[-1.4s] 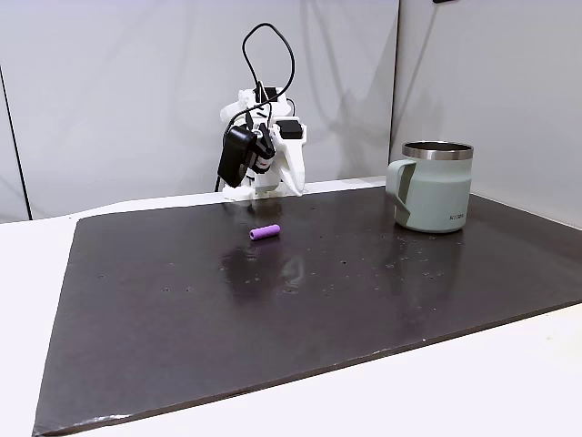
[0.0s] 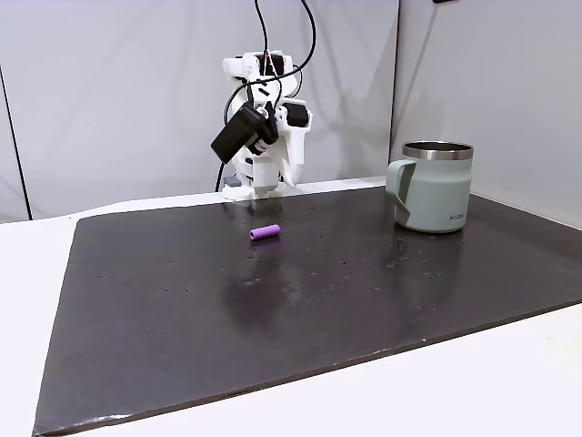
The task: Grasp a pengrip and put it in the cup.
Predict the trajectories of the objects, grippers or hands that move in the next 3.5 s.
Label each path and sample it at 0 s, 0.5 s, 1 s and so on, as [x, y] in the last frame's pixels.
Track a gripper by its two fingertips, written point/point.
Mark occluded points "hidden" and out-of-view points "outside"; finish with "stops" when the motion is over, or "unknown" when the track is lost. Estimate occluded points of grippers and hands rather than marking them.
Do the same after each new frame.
purple pen grip: [265, 232] [265, 232] [265, 232] [277, 218] [309, 183] [340, 147] [416, 102] [434, 126]
white robot gripper: [295, 187]/[291, 185] [293, 210]/[283, 209] [286, 227]/[272, 226] [288, 218]/[275, 215] [317, 183]/[306, 180] [346, 148]/[338, 145] [420, 103]/[412, 101] [438, 126]/[430, 125]

